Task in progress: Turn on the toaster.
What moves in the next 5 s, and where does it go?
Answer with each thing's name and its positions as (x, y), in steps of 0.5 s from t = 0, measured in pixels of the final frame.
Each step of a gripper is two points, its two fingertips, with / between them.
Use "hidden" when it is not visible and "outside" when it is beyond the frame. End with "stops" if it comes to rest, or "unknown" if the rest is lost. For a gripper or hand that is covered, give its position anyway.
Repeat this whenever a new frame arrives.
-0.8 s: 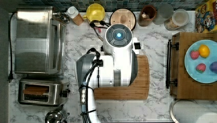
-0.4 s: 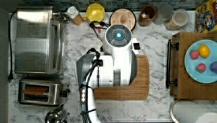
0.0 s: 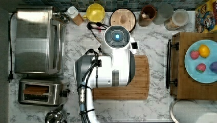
gripper: (110, 58)/(107, 56) (93, 61)/(90, 59) (78, 77)/(74, 77) (71, 92)/(67, 92) (68, 97)/(64, 97) (66, 98)/(63, 98) (63, 93)/(60, 93) (67, 94)/(64, 94) (68, 93)/(65, 94) (67, 93)/(65, 93) (69, 91)/(66, 91)

